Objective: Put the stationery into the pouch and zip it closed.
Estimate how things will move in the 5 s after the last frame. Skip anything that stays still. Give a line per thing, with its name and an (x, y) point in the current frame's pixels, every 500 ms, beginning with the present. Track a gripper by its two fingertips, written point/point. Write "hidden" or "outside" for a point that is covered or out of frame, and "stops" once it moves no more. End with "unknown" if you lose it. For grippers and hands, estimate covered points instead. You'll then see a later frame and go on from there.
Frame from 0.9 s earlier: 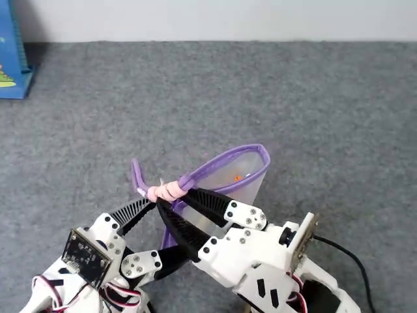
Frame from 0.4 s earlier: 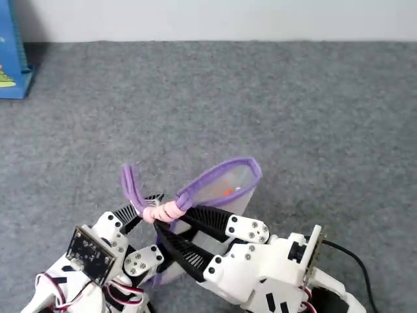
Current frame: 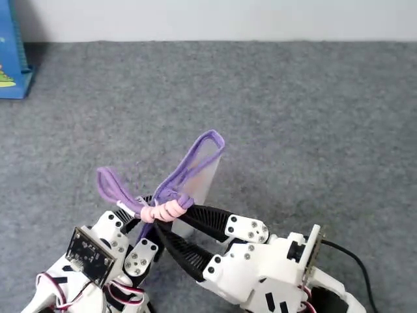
translucent purple zipper pouch: (177, 200) (176, 200) (173, 199) (174, 199) (174, 199) (174, 199) (175, 199) (174, 198) (175, 196) (178, 194) (180, 192)
right gripper: (154, 220)/(163, 211) (164, 183)/(173, 176) (208, 134)/(214, 130) (178, 156)/(190, 145) (157, 169)/(173, 155) (150, 172)/(166, 160) (153, 174)/(164, 167) (173, 155)/(182, 150) (192, 137)/(200, 133) (207, 123)/(215, 121) (222, 110)/(230, 108)

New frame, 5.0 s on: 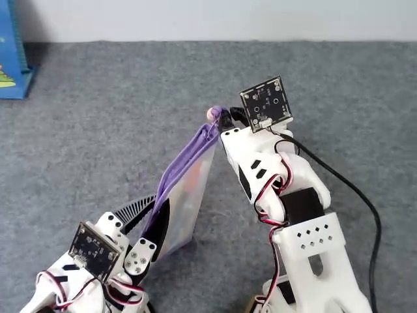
translucent purple zipper pouch: (180, 192) (180, 187) (175, 175) (169, 163) stops
left gripper: (160, 195)/(169, 199) (149, 191)/(179, 206) (143, 189)/(185, 209) (137, 188)/(180, 208) (122, 188)/(145, 198) (113, 190)/(119, 192) (117, 195)/(123, 197) (120, 202)/(126, 204) (120, 214)/(126, 215) stops
right gripper: (222, 110)/(230, 108) (228, 107)/(236, 105) (231, 109)/(239, 108) (236, 121)/(243, 120) (254, 158)/(260, 157) (267, 191)/(272, 190) (261, 201)/(267, 200) (257, 213)/(263, 212) (257, 230)/(263, 228) stops

